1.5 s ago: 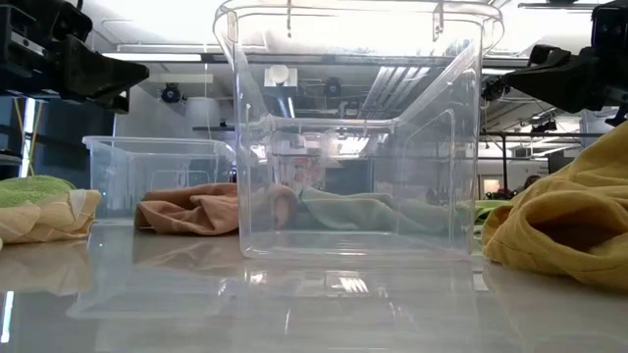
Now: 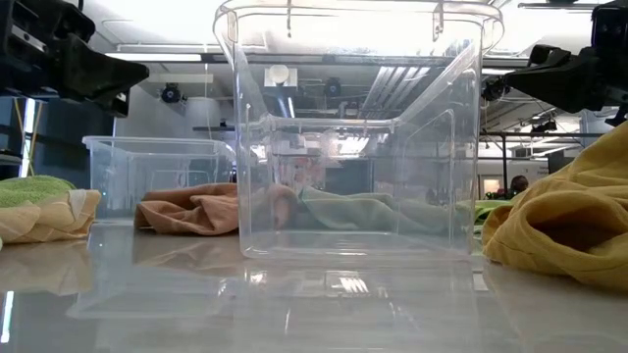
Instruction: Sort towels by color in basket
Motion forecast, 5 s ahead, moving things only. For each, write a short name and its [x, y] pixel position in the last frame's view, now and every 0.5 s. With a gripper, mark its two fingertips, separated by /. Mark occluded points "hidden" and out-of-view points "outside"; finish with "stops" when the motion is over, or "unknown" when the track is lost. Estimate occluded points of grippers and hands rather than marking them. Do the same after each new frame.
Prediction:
mustard yellow towel: [567, 216] [567, 216] [567, 216] [567, 216] [566, 212] [563, 202] [561, 192] [520, 151] [422, 62] [392, 82] [368, 127]
robot's left gripper: [144, 73]/[144, 73] [149, 76]/[149, 76] [149, 75]/[149, 75] [149, 75]/[149, 75] [149, 76]/[149, 76] [149, 75]/[149, 75] [150, 71]/[150, 71] outside outside stops
robot's right gripper: [496, 96]/[496, 96] outside outside [490, 37]/[491, 39] [577, 135]/[557, 157] outside/[590, 257] [623, 276]/[613, 271] [541, 43]/[541, 44] outside [356, 28]/[358, 29] [307, 77]/[323, 85]

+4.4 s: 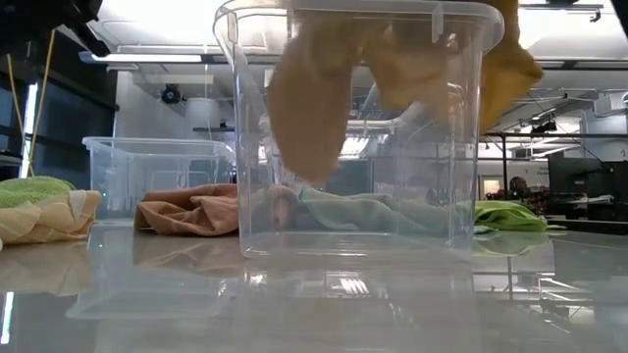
mustard yellow towel: [397, 74] [368, 118] [368, 165] [368, 165] [368, 165] [363, 167] [358, 170] [362, 173] [371, 175] stops
clear plastic bin: [358, 129] [358, 129] [358, 129] [358, 129] [358, 129] [359, 129] [360, 129] [367, 129] [377, 130] stops
robot's left gripper: outside outside outside outside outside outside outside outside outside outside [166, 2]/[166, 2]
robot's right gripper: outside/[367, 1] [316, 79]/[326, 84] [313, 35]/[341, 57] [496, 8]/[526, 31] [460, 110]/[484, 127] [399, 37]/[400, 39] [308, 78]/[309, 79] [280, 60]/[294, 78] [323, 9]/[336, 31] outside outside

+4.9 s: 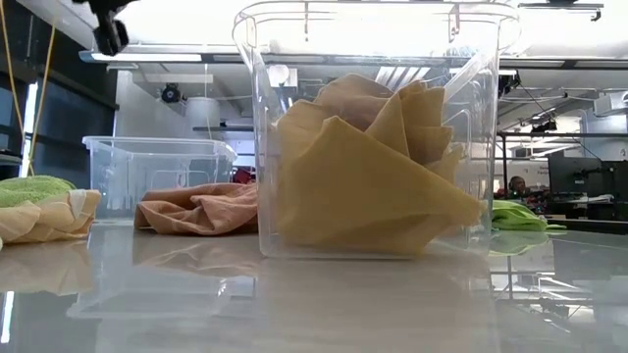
lime green terry towel: [29, 199] [29, 199] [29, 199] [47, 188] [97, 134] [151, 116] [179, 120] [166, 154] [154, 188] [149, 202] [149, 202]
robot's left gripper: outside [69, 111]/[70, 110] outside/[12, 173] [6, 223]/[7, 224] [160, 73]/[160, 73] [204, 59]/[204, 59] [172, 123]/[177, 126] [170, 117]/[182, 117] [181, 64]/[185, 56] [92, 65]/[89, 48] outside
robot's right gripper: outside [473, 27]/[481, 39] [454, 13]/[460, 27] [444, 14]/[452, 27] [436, 10]/[446, 23] [420, 17]/[432, 29] [413, 26]/[425, 37] [418, 29]/[429, 41] [421, 30]/[430, 41] [421, 29]/[430, 41] [427, 21]/[435, 34]

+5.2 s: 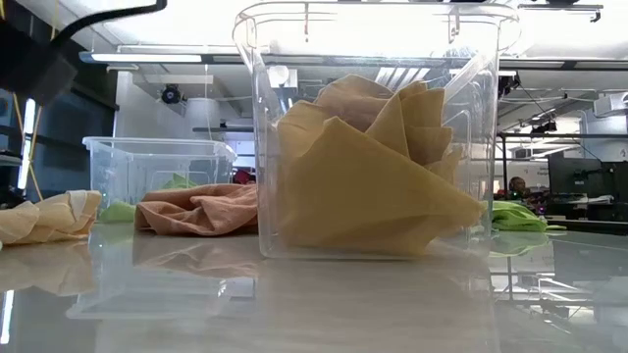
mustard yellow towel: [371, 175] [371, 175] [371, 175] [371, 175] [371, 175] [371, 175] [371, 176] [372, 183] [373, 189] [381, 193] [394, 198]
clear plastic bin: [377, 130] [377, 130] [377, 130] [377, 130] [377, 130] [377, 130] [377, 130] [377, 130] [377, 130] [384, 130] [395, 130]
pale yellow checked towel: [44, 219] [49, 222] [118, 54] [204, 11] [236, 9] [274, 9] [336, 45] [356, 76] [361, 90] [370, 105] [384, 123]
robot's right gripper: [429, 18]/[438, 31] outside outside outside outside outside outside [339, 73]/[341, 76] [351, 66]/[367, 81] [321, 89]/[337, 101] [343, 197]/[351, 200]

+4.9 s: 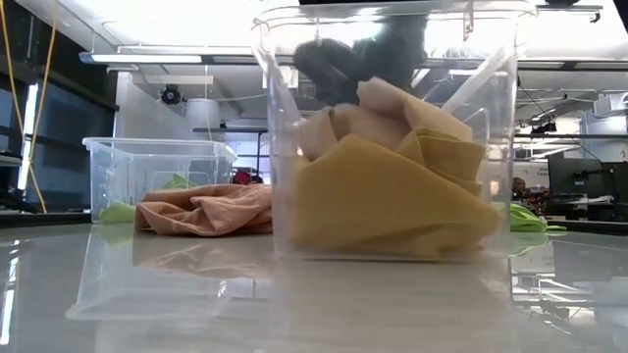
pale yellow checked towel: [383, 125] [390, 115] stops
sage green towel: hidden hidden hidden hidden hidden hidden hidden [496, 47] hidden [240, 24] [226, 22]
robot's left gripper: outside outside [190, 14]/[191, 5] [195, 81]/[191, 70] [208, 75]/[203, 63] [206, 67]/[202, 52] [238, 22]/[236, 9] outside outside outside outside
robot's right gripper: [339, 195]/[347, 198] [349, 114]/[354, 121] [396, 49]/[403, 58] outside outside outside outside outside outside outside outside

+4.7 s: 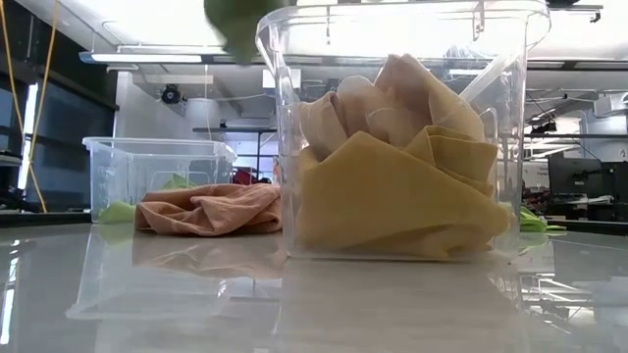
sage green towel: [245, 20] [213, 23] [180, 26] [162, 72] [153, 140] [156, 138] [160, 159] [160, 175] [160, 176] stops
robot's left gripper: outside outside outside [194, 48]/[196, 49] [177, 114]/[185, 115] [148, 90]/[167, 87] [155, 111]/[177, 109] [153, 114]/[178, 112] [163, 162]/[167, 162] [163, 141]/[170, 140] [177, 87]/[187, 83]
robot's right gripper: outside outside outside outside outside [417, 25]/[419, 27] [420, 36]/[422, 37] [410, 47]/[410, 50] [399, 66]/[400, 69] [396, 72]/[398, 76] [413, 157]/[420, 161]

